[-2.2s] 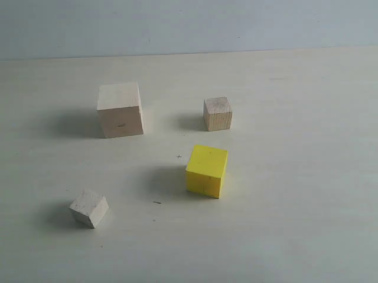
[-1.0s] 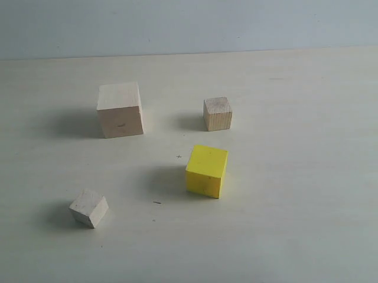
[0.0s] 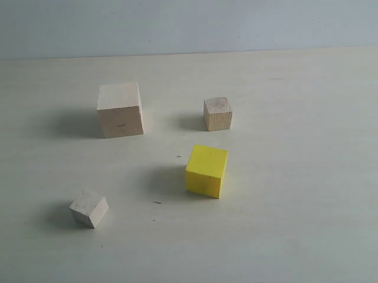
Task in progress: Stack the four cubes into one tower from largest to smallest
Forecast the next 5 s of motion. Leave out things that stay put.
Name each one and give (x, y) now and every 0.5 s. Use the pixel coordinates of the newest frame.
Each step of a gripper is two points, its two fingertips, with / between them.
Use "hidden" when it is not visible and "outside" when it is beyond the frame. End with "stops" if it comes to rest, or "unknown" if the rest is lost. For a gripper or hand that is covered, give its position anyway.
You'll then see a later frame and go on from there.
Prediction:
robot's left gripper: outside outside outside outside outside (36, 63)/(60, 58) (57, 58)/(79, 56) (59, 68)/(81, 67) (59, 75)/(81, 73) (57, 75)/(80, 74) (56, 76)/(78, 76)
robot's right gripper: outside outside outside outside (369, 79)/(369, 79) (294, 144)/(302, 140) (223, 144)/(246, 113) (211, 160)/(221, 129) (195, 170)/(201, 134) (193, 171)/(202, 132) (194, 179)/(204, 140)

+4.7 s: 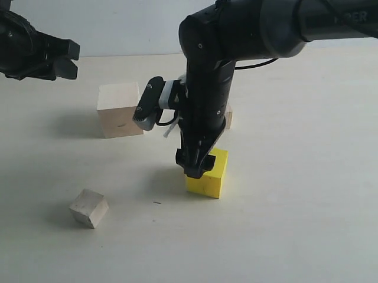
large wooden cube: (120, 110) (120, 110) (120, 110) (120, 110) (120, 110) (120, 110) (122, 116) (138, 134) (142, 141) (147, 147) (148, 149)
yellow cube: (207, 171) (207, 171) (218, 164) (230, 156) (242, 149) (258, 120) (255, 113) (258, 108) (260, 102) (263, 96) (268, 92)
robot's left gripper: (57, 75)/(80, 74) (56, 76)/(78, 76) (56, 77)/(78, 77) (53, 77)/(76, 78) (73, 75)/(73, 75) (91, 69)/(91, 69) (117, 94)/(117, 94) (145, 113)/(145, 113) (164, 116)/(164, 116) (98, 126)/(98, 125) (94, 149)/(95, 149)
robot's right gripper: (193, 175)/(203, 136) (194, 179)/(204, 141) (198, 191)/(209, 154) (206, 187)/(216, 157) (226, 159)/(247, 138) (236, 128)/(265, 109) (231, 119)/(263, 102) (234, 115)/(265, 98) (238, 100)/(271, 82) stops

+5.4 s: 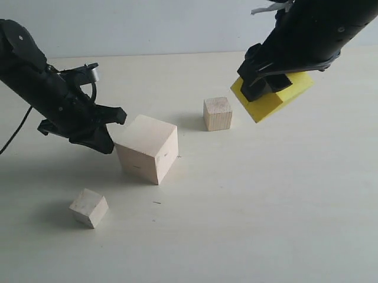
large wooden cube: (148, 149) (155, 150) (160, 151) stops
yellow cube: (272, 88) (281, 78) (283, 68) (248, 68) (208, 72) (171, 78) (167, 101) (163, 108) (163, 112) (167, 119) (167, 123)
robot's left gripper: (114, 151)/(114, 151) (136, 157)/(136, 157) (138, 154)/(139, 154) (99, 103)/(99, 103) (66, 84)/(67, 84) (60, 97)/(61, 97) (59, 99)/(60, 99) stops
robot's right gripper: (245, 95)/(280, 76) (256, 71)/(294, 52) (256, 77)/(294, 56) (226, 87)/(257, 67) (192, 71)/(211, 48) (163, 97)/(170, 66) (160, 116)/(165, 88) (155, 121)/(159, 93) (156, 125)/(160, 97) (164, 135)/(166, 108) (159, 137)/(161, 110)

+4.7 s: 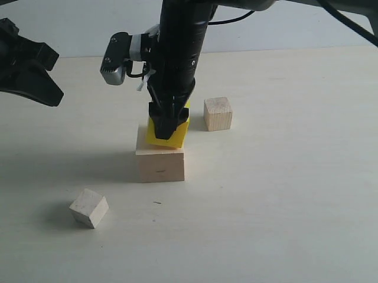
yellow cube: (168, 122) (167, 123) (161, 126) stops
robot's right gripper: (162, 136)/(165, 108) (160, 137)/(162, 109) (157, 143)/(158, 115) (160, 143)/(160, 116) (158, 144)/(159, 117) (156, 148)/(157, 117) (149, 141)/(153, 103) (148, 102)/(160, 63) (220, 27)/(245, 5) (215, 82)/(247, 73) (207, 92)/(239, 85)

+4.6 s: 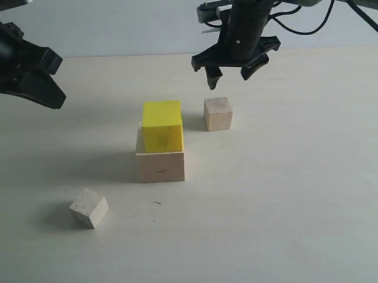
medium wooden cube: (218, 114) (218, 114) (218, 114) (218, 114) (220, 109) (229, 85) (237, 60) (211, 33) (170, 40) (155, 62) (159, 76)
robot's left gripper: (61, 104)/(61, 104) (62, 100)/(62, 100) (62, 100)/(62, 100) (62, 100)/(62, 100) (62, 100)/(62, 100) (62, 100)/(62, 100) (56, 107)/(57, 107) (53, 115)/(54, 115) stops
robot's right gripper: (211, 86)/(244, 78) (206, 92)/(238, 86) (202, 105)/(233, 100) (202, 113)/(230, 108) (204, 116)/(231, 112) (209, 121)/(233, 114) (226, 66)/(246, 50) (205, 37)/(215, 14) (167, 51)/(176, 25) (154, 76)/(159, 48) (158, 91)/(159, 62)

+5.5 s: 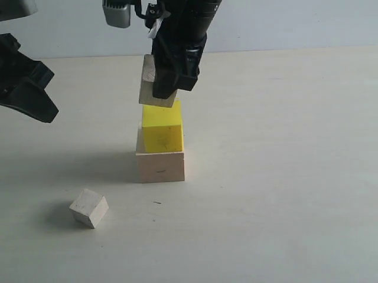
medium wooden cube: (159, 81) (161, 88) (164, 92) (166, 93) (166, 93) (162, 92) (160, 92) (163, 95) (162, 98) (159, 100) (159, 100)
robot's right gripper: (159, 96)/(157, 68) (163, 106)/(162, 79) (161, 100)/(161, 72) (169, 114)/(168, 86) (164, 109)/(159, 80) (166, 112)/(161, 83) (159, 106)/(155, 76) (165, 109)/(160, 80) (162, 109)/(158, 80) (160, 108)/(157, 77) (159, 103)/(157, 71)

